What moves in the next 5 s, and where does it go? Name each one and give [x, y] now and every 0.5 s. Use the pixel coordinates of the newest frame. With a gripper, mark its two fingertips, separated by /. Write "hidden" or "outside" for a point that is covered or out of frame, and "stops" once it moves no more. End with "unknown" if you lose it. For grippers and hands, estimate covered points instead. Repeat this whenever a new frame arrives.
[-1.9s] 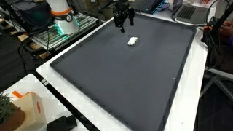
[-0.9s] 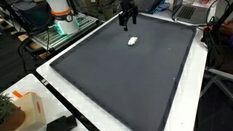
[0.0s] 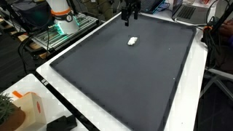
gripper: [127, 26]/[135, 20] [128, 21]/[137, 16] [132, 22]/[140, 16] [135, 24]/[143, 18] [134, 23]/[143, 18] [138, 27]/[147, 22] [141, 33]/[149, 27] [142, 35]/[150, 29] [142, 40]/[149, 34] [138, 41]/[144, 36] [136, 41]/[143, 35]

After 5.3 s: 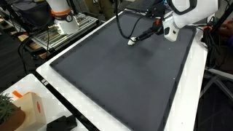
gripper: [136, 40]/[143, 35] [138, 35]/[146, 30] [135, 32]/[144, 26] [135, 30]/[146, 24] [135, 30]/[145, 23] [134, 33]/[144, 26] [126, 31]/[135, 23] [118, 28]/[126, 20] [114, 29]/[123, 22] [107, 26]/[115, 20] [111, 21]/[120, 14]

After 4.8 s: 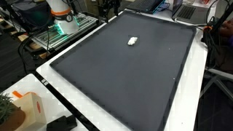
gripper: [108, 23]/[116, 16] [114, 19]/[123, 11] [121, 14]/[128, 6] [121, 14]/[128, 6] [121, 9]/[127, 0] outside outside outside outside outside outside

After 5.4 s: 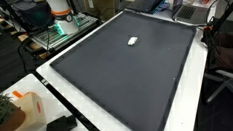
teal spoon: hidden hidden hidden [130, 2] [129, 10] [129, 17] [128, 19] [130, 19] [130, 26] [130, 33] [131, 35]
gripper: outside outside outside outside outside [128, 3]/[129, 1] [131, 4]/[128, 2] [131, 6]/[128, 4] [133, 17]/[129, 15] [133, 22]/[128, 20] [134, 24]/[130, 22]

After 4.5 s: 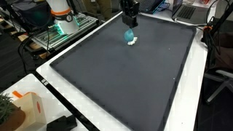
teal spoon: [130, 33] [131, 35] [130, 36] [125, 29] [121, 18] [118, 4] [118, 3] [120, 1] hidden hidden hidden
gripper: [133, 22]/[128, 20] [134, 24]/[130, 22] [134, 26]/[130, 23] [127, 20]/[123, 19] [123, 3]/[119, 2] outside outside outside outside outside outside

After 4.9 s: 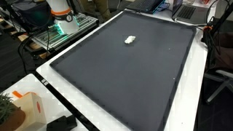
gripper: outside outside [121, 10]/[132, 6] [120, 21]/[131, 19] [123, 23]/[134, 20] [124, 28]/[135, 24] [122, 30]/[134, 26] [121, 33]/[132, 30] stops

